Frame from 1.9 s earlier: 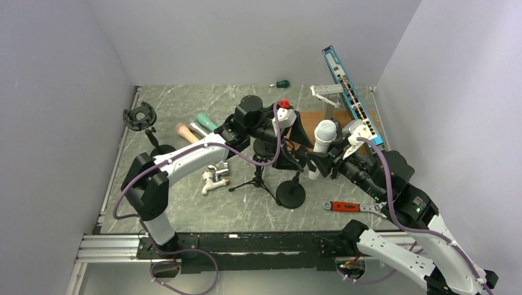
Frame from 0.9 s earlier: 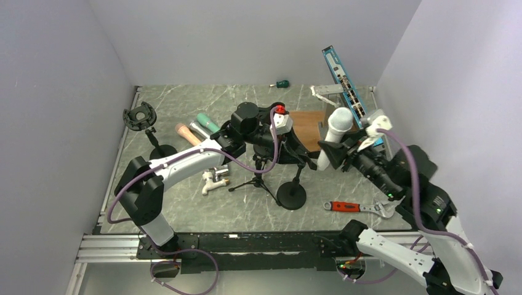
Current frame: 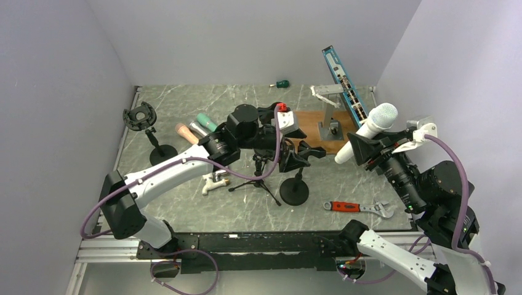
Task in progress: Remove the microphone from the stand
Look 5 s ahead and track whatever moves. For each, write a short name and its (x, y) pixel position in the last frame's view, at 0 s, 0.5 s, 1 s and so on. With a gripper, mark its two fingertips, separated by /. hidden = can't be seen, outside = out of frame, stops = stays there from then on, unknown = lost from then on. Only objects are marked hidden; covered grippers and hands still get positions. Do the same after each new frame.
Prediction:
white microphone: (367, 133) (372, 136) (371, 138) (367, 137) (366, 137) (364, 136) (364, 136) (364, 136) (364, 136) (361, 136) (355, 133)
robot's left gripper: (307, 138)/(310, 164) (318, 148)/(319, 152) (316, 149)/(319, 157) (314, 150)/(317, 158) (312, 145)/(317, 160) (295, 163)/(304, 186) (304, 138)/(311, 157) (313, 144)/(316, 152) (318, 150)/(318, 150) (316, 163)/(316, 163) (306, 161)/(311, 174)
robot's right gripper: (350, 131)/(360, 127) (354, 133)/(365, 130) (353, 135)/(364, 132) (349, 136)/(360, 132) (349, 135)/(359, 131) (347, 135)/(357, 131) (347, 135)/(357, 131) (347, 135)/(357, 131) (347, 135)/(357, 131) (345, 135)/(355, 131) (338, 132)/(349, 128)

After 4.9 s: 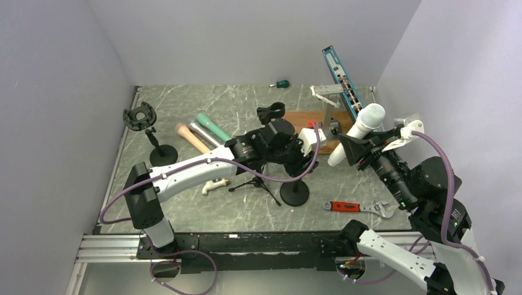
white microphone: (357, 134) (333, 125) (290, 117) (253, 134) (251, 132) (248, 132) (224, 130) (193, 124) (189, 133) (187, 143) (184, 149)
robot's left gripper: (308, 162)/(312, 172) (263, 118)/(273, 147) (203, 140)/(218, 166) (220, 148)/(239, 164) (233, 153)/(247, 165) (240, 157)/(245, 161) (223, 153)/(230, 156) (194, 154)/(202, 152) (191, 149)/(197, 145) (189, 153)/(194, 148) (186, 158)/(192, 153)
robot's right gripper: (340, 133)/(350, 128) (316, 125)/(326, 121) (273, 120)/(279, 114) (239, 138)/(243, 135) (237, 140)/(241, 137) (235, 141)/(239, 138) (237, 141)/(250, 134) (261, 131)/(276, 127) (265, 132)/(280, 129) (268, 132)/(285, 129) (268, 133)/(285, 130)

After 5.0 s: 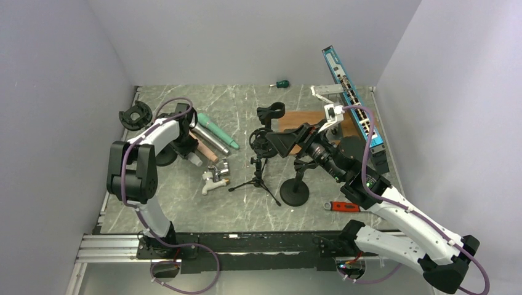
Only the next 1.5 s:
robot's left gripper: (187, 158)/(192, 153) (184, 160)/(197, 150) (191, 124)/(208, 116) (174, 134)/(195, 144)
robot's right gripper: (268, 133)/(285, 130) (267, 133)/(284, 130) (284, 132)/(308, 127) (349, 140)/(374, 139)

